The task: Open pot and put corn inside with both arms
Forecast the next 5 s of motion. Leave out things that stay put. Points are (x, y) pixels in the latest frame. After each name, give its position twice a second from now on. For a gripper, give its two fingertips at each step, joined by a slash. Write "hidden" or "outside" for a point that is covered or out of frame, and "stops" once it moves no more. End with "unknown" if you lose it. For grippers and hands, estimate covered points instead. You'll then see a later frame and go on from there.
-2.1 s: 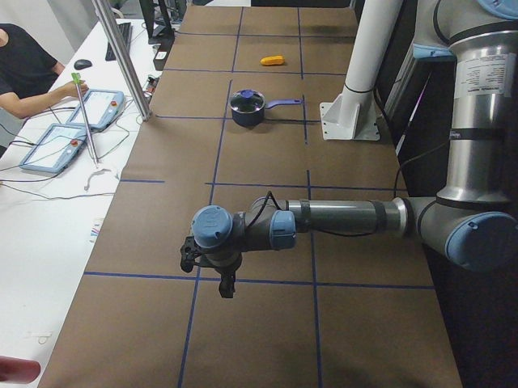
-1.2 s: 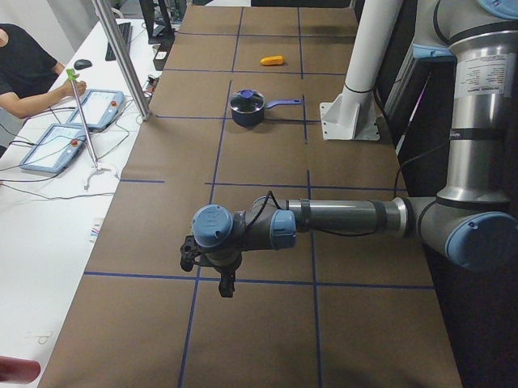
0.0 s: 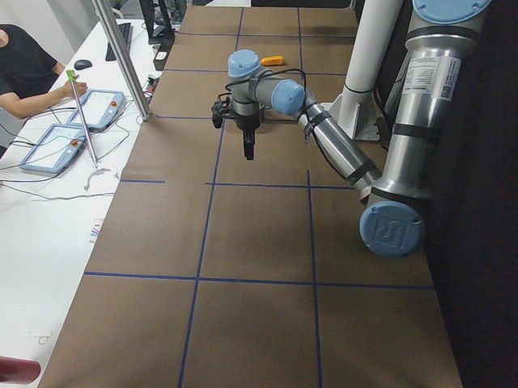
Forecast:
glass lid with blue knob: hidden hidden (247, 100) (247, 100) (247, 100) (247, 100) (247, 100) (247, 100) (248, 98) (248, 97) (247, 115)
robot's left gripper: (250, 159)/(251, 139) (261, 119)/(260, 105) (255, 99)/(253, 86) (251, 94)/(250, 81) (250, 97)/(249, 85) (250, 97)/(248, 86) (249, 100)/(247, 88) (249, 101)/(247, 90) (250, 96)/(249, 88) (250, 98)/(249, 89) (244, 118)/(244, 109)

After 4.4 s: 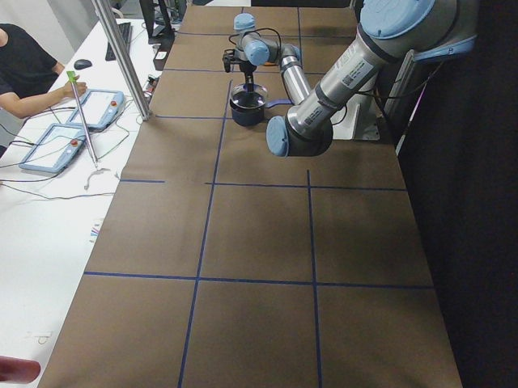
glass lid with blue knob: (248, 95) (247, 113) (245, 131) (244, 147) (245, 155) (246, 158) (247, 161) stops
robot's left gripper: (251, 96)/(249, 88) (245, 116)/(244, 107) (245, 135)/(244, 126) (245, 149)/(245, 140) (247, 156)/(246, 146) (248, 158)/(247, 149) (249, 162)/(248, 152) (250, 161)/(249, 147) (252, 153)/(251, 139) (251, 147)/(249, 132) (250, 146)/(248, 130)
robot's right gripper: (258, 0)/outside (257, 0)/outside outside (253, 3)/outside (249, 15)/(252, 11) (250, 26)/(252, 22) (248, 35)/(251, 29) (249, 42)/(252, 36) (257, 53)/(259, 46) (270, 61)/(270, 53) (274, 63)/(274, 55)

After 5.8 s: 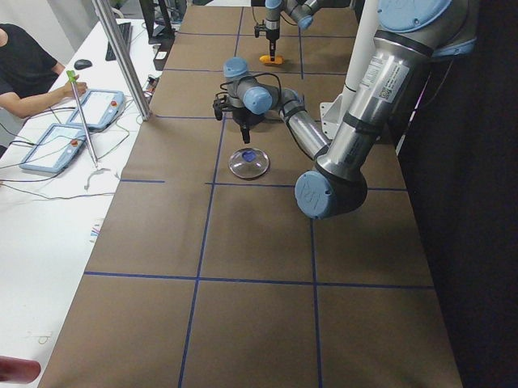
yellow corn cob: (271, 59) (265, 54) (257, 65) (249, 79) (246, 89) (248, 103) (249, 106) stops
robot's left gripper: (247, 143)/(245, 127) (243, 149)/(243, 132) (235, 171)/(239, 154) (227, 186)/(233, 168) (227, 189)/(233, 171) (226, 192)/(232, 173) (225, 201)/(232, 182) (220, 233)/(229, 210) (221, 268)/(229, 242) (229, 282)/(236, 254) (233, 288)/(240, 259)
robot's right gripper: (273, 61)/(273, 58) (267, 55)/(267, 52) (255, 61)/(256, 58) (249, 83)/(250, 79) (247, 94)/(249, 90) (246, 97)/(250, 89) (246, 90)/(250, 81) (240, 64)/(242, 56) (237, 39)/(237, 31) (238, 20)/(238, 13) (241, 9)/(239, 4)

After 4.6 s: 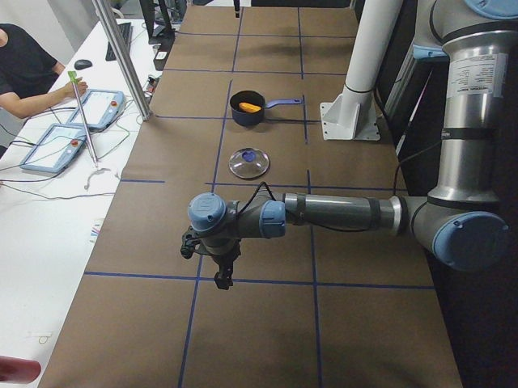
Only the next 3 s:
robot's right gripper: (239, 18)/(238, 11) (242, 7)/(241, 2) (253, 4)/outside (257, 1)/outside stops

